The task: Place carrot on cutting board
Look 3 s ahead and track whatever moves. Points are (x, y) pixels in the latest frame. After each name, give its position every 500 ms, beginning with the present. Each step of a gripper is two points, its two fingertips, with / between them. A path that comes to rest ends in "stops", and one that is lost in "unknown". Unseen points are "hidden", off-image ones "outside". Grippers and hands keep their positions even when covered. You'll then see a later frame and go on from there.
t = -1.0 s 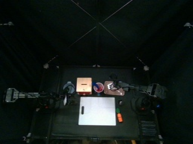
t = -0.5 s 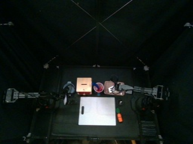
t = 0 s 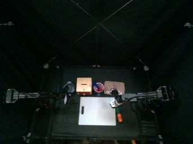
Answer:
orange toy carrot: (119, 115) (119, 115) (119, 115) (115, 114) (107, 109) (101, 107) (100, 107)
robot's right gripper: (112, 111)/(117, 108) (115, 118)/(121, 115) (115, 118)/(121, 116) (113, 117)/(118, 115) (100, 107)/(105, 105) (97, 108)/(101, 105) (96, 108)/(101, 104)

